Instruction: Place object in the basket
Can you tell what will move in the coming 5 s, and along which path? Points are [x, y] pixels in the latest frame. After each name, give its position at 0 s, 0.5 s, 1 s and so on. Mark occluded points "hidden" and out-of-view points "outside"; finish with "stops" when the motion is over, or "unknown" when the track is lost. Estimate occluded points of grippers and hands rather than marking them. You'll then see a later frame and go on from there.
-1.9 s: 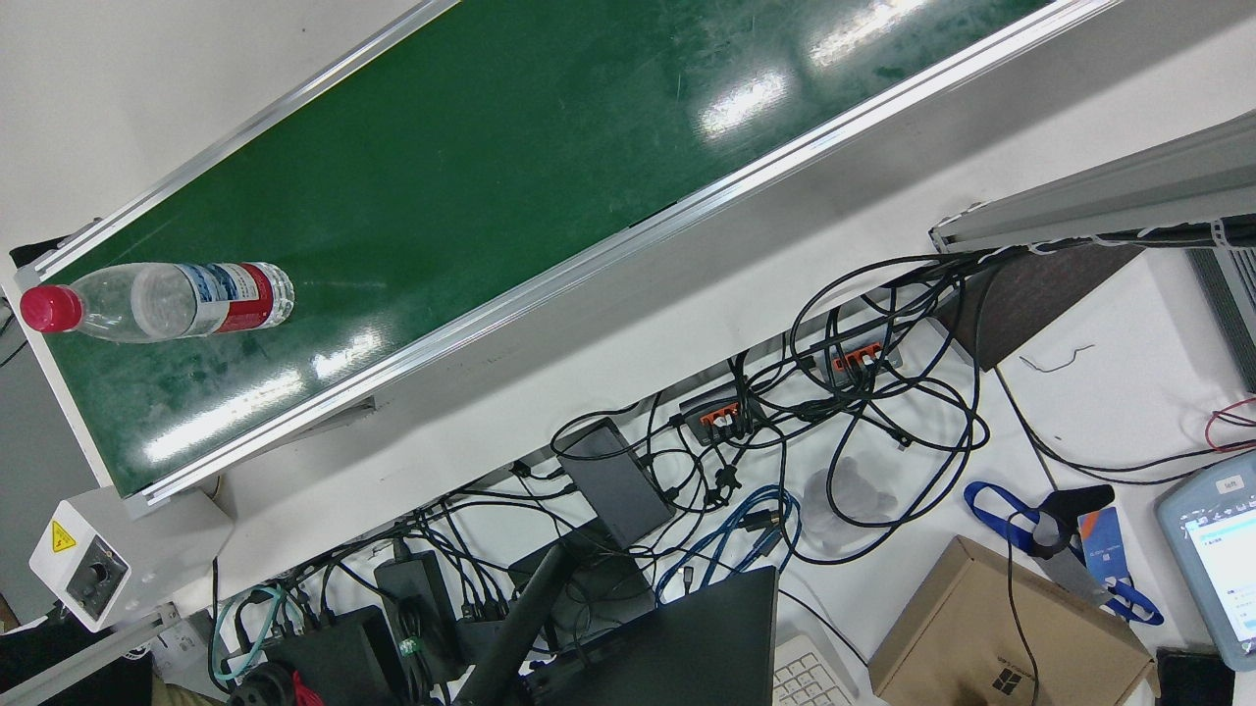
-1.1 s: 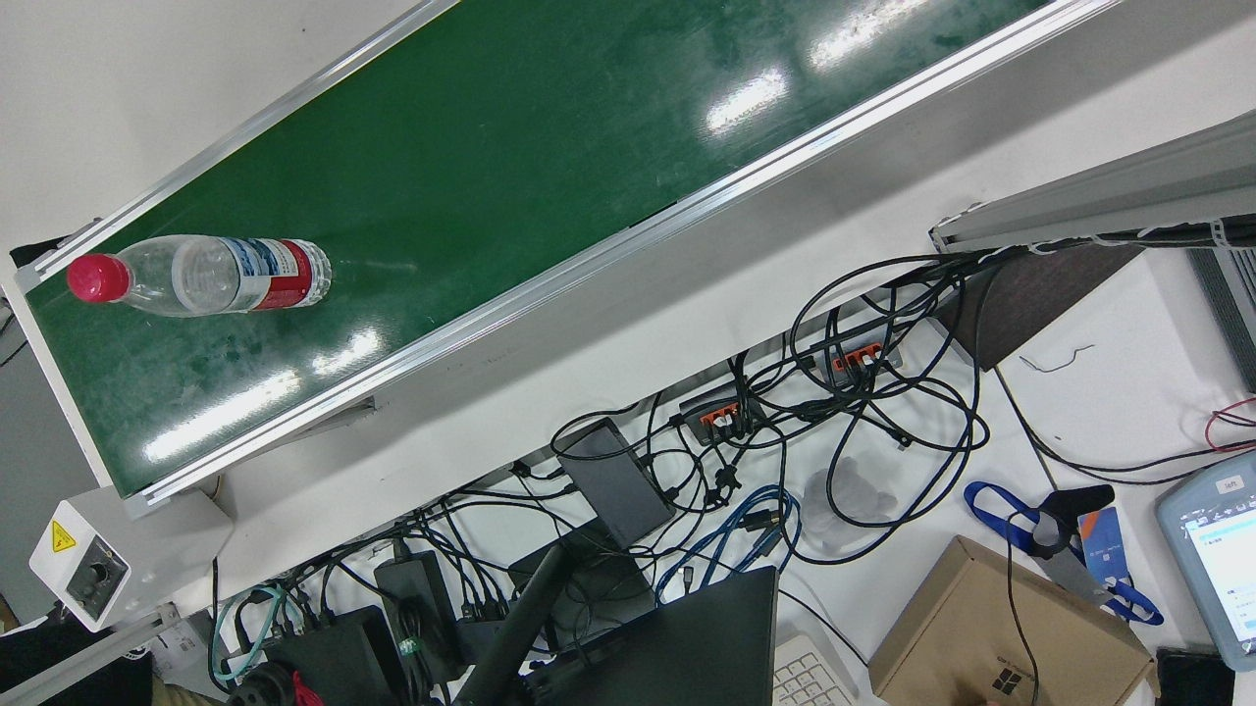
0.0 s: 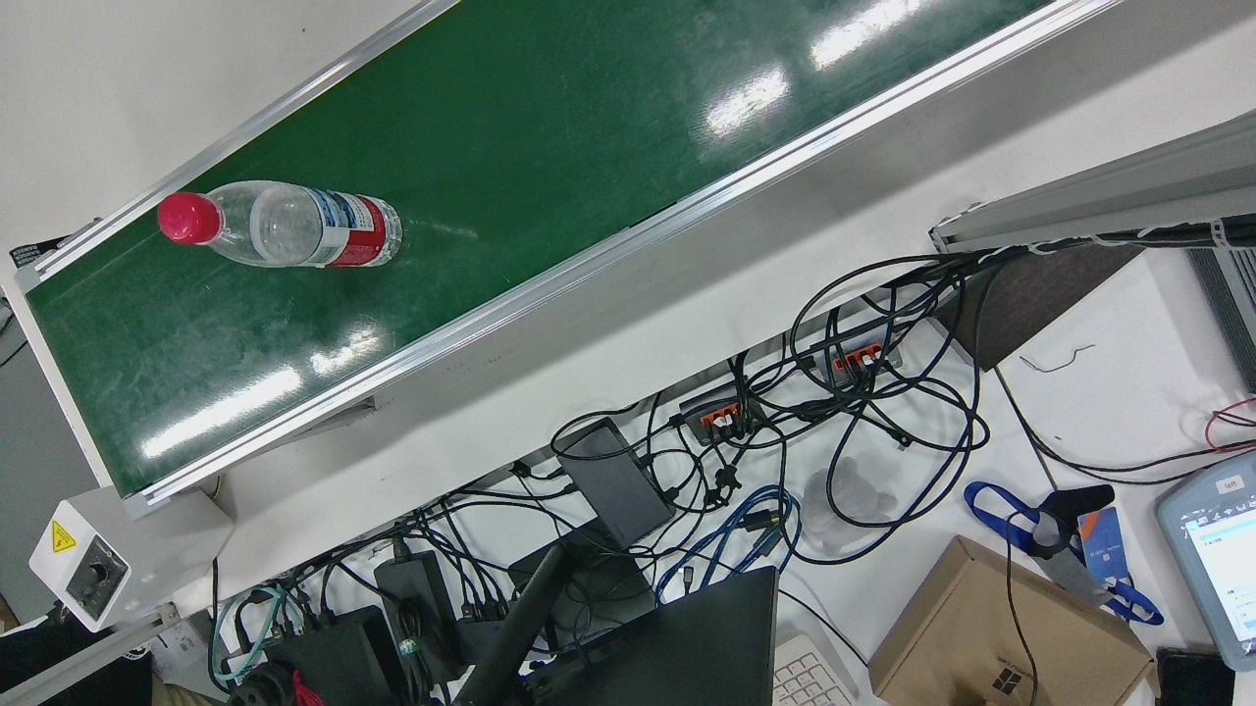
clear water bottle with red cap: [286, 225] [316, 208] [345, 191] [379, 171] [423, 143] [467, 115] [507, 88] [547, 62] [579, 45] [614, 31] [665, 17]

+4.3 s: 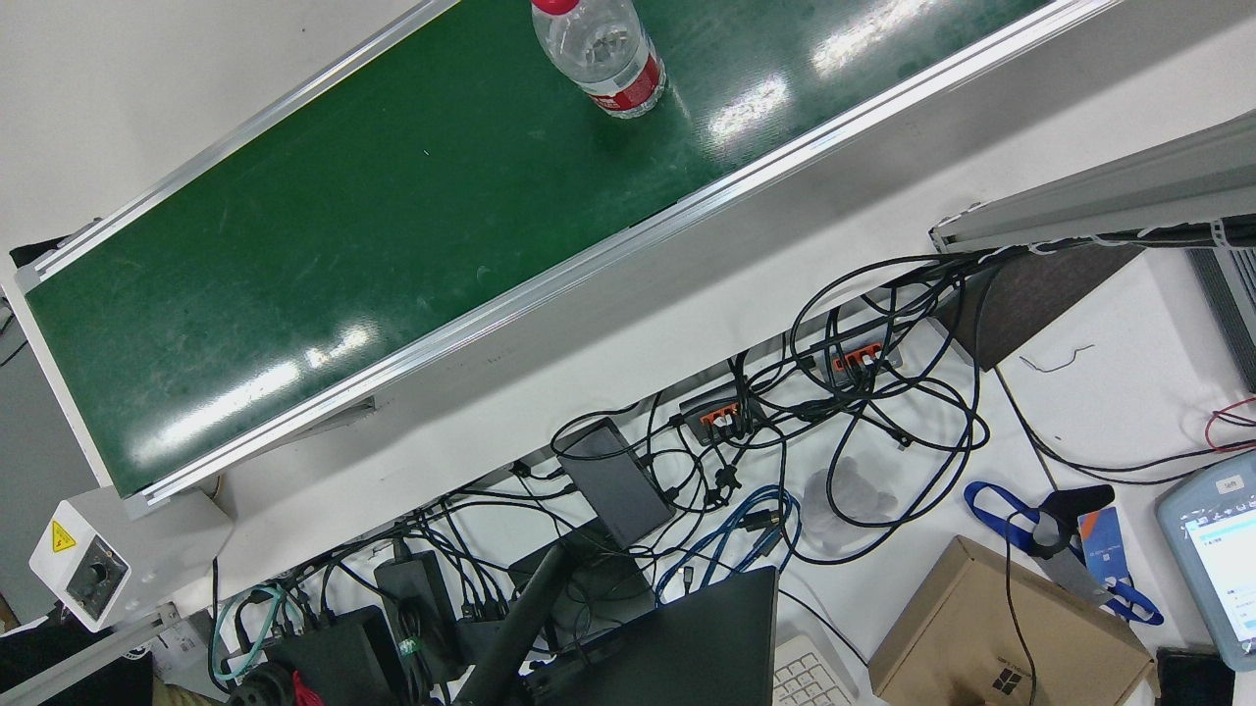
clear water bottle with red cap: [599, 35] [649, 21] [700, 7] [745, 0] [783, 0] hidden hidden hidden hidden hidden hidden

